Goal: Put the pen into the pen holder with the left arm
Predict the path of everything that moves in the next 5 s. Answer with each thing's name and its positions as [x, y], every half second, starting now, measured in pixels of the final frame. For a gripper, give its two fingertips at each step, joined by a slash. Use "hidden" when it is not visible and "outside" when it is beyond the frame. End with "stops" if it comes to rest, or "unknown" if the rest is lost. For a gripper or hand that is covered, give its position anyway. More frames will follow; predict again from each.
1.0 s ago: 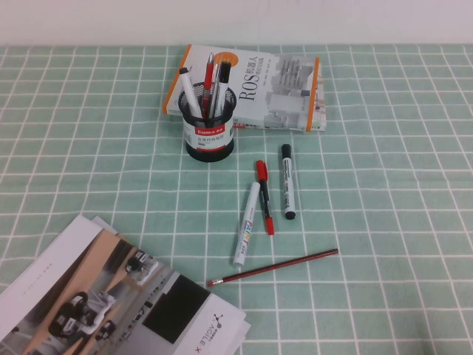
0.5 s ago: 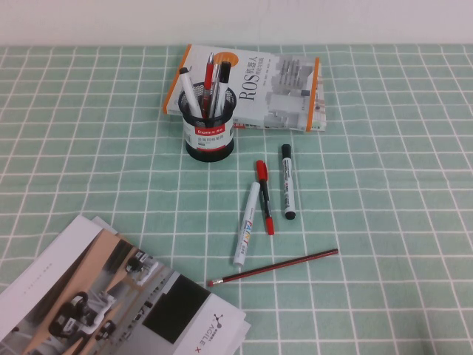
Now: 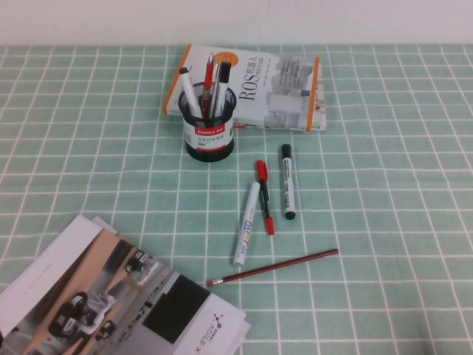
white paint marker: [247, 223] [247, 223] [247, 223] [247, 223] [247, 223] [247, 223] [242, 222] [222, 175] [199, 116] [175, 58] [177, 44]
red and black pen: [265, 197] [265, 197] [265, 197] [265, 197] [265, 197] [265, 197] [266, 197] [270, 197] [274, 198] [278, 198] [279, 198]
robot's left gripper: outside outside [47, 267]/[47, 267] [154, 210]/[154, 210] [245, 211]/[250, 213] [238, 216]/[262, 226] [232, 224]/[252, 233] [239, 226]/[245, 230] [240, 135]/[248, 140] [182, 71]/[191, 74] [180, 60]/[187, 60]

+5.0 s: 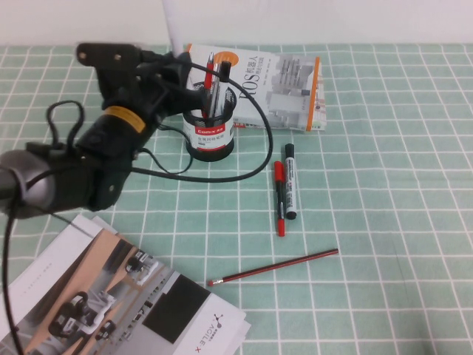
white paint marker: [177, 44] [189, 68] [182, 73] [193, 94] [200, 106] stops
robot's left gripper: [180, 60]/[187, 60] [189, 77]/[196, 77] [181, 82]/[187, 83] [168, 76]/[195, 78] [130, 76]/[130, 76] [61, 205]/[61, 205] [43, 243]/[43, 243] outside outside outside outside

